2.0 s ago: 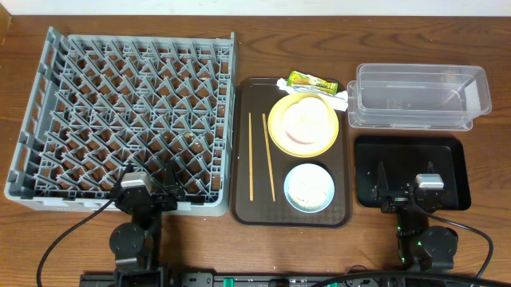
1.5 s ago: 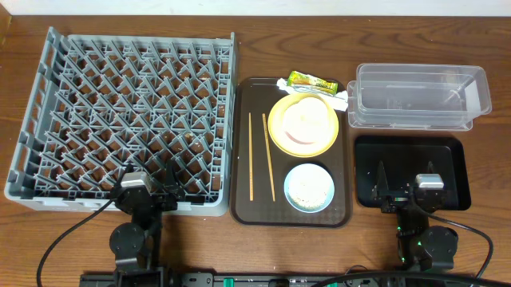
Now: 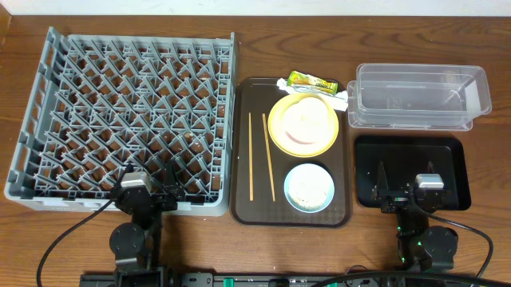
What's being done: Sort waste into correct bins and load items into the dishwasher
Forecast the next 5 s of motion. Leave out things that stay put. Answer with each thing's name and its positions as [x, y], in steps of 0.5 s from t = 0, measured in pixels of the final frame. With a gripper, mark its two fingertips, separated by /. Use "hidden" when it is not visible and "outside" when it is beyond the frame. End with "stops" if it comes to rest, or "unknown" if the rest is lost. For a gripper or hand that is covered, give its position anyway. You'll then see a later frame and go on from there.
robot's left gripper: [133, 164]/[171, 160] [133, 164]/[171, 160] [133, 164]/[171, 160] [133, 164]/[171, 160] [133, 164]/[171, 160] [133, 164]/[171, 160] [133, 164]/[171, 160] [133, 164]/[171, 160] [133, 164]/[171, 160] [132, 162]/[170, 159] [114, 147]/[159, 145]

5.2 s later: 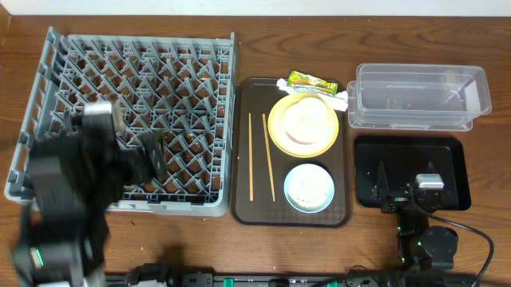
wooden chopstick: [251, 156] [251, 156] [251, 156] [251, 156] [251, 156] [251, 156] [251, 156] [251, 156] [249, 156] [236, 149] [222, 141]
robot's left gripper: [117, 134]/[162, 132] [178, 114]/[195, 108] [225, 140]/[245, 138] [244, 138]/[260, 139] [244, 141]/[259, 142] [247, 144]/[261, 145] [246, 142]/[258, 143] [244, 148]/[255, 148] [249, 153]/[251, 153] [252, 141]/[254, 141] [203, 116]/[205, 115]

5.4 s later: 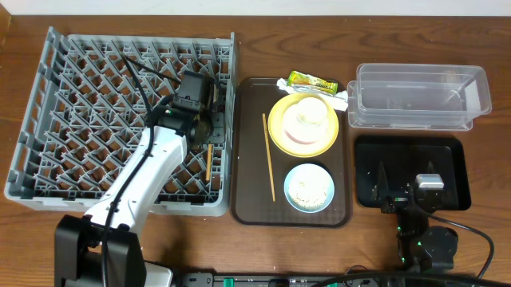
wooden chopstick: [212, 135] [215, 140] [219, 145] stops
wooden chopstick: [269, 157] [269, 157] [269, 157] [269, 157] [269, 157] [268, 155] [266, 152] [263, 149] [223, 125] [212, 137] [215, 144]
robot's left gripper: [210, 127]/[213, 127] [206, 127]/[223, 126] [258, 148]/[273, 148] [263, 158]/[274, 157] [263, 159]/[273, 159] [267, 157]/[274, 156] [265, 157]/[270, 156] [263, 143]/[265, 143] [204, 125]/[206, 125] [212, 139]/[214, 139] [209, 139]/[220, 139]

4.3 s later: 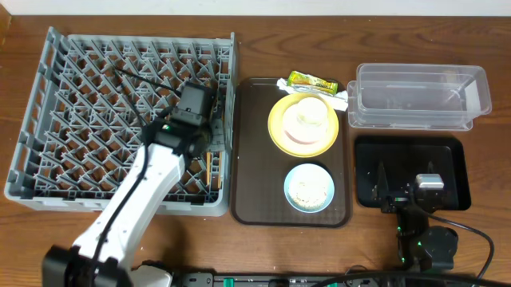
wooden chopstick: [211, 132] [214, 143] [216, 145] stops
robot's left gripper: [209, 133]/[211, 133] [213, 140]/[215, 140] [207, 138]/[222, 138] [185, 121]/[221, 119] stops
robot's right gripper: [381, 162]/[426, 163] [381, 162]/[426, 163] [381, 162]/[427, 163] [384, 153]/[433, 150] [380, 109]/[428, 104] [323, 134]/[345, 125] [293, 187]/[301, 182] [286, 208]/[293, 203] [291, 206]/[296, 202] [303, 191]/[309, 187] [304, 197]/[306, 195]

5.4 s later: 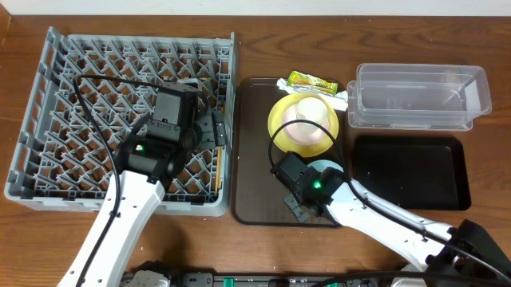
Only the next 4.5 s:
light blue bowl: [322, 185] [357, 164] [392, 150] [415, 151] [425, 151] [430, 150] [428, 146] [425, 143] [421, 141] [419, 140]
rice and food scraps: hidden hidden [394, 156] [419, 162] [426, 176] [427, 186] stops
robot's right gripper: [304, 197]/[304, 197] [300, 159]/[300, 159] [380, 148]/[380, 148] [407, 137]/[407, 137] [435, 148]/[435, 148] [438, 143]/[438, 143] [440, 138]/[440, 138] [433, 135]/[433, 135] [432, 134]/[432, 134] [430, 132]/[430, 132]

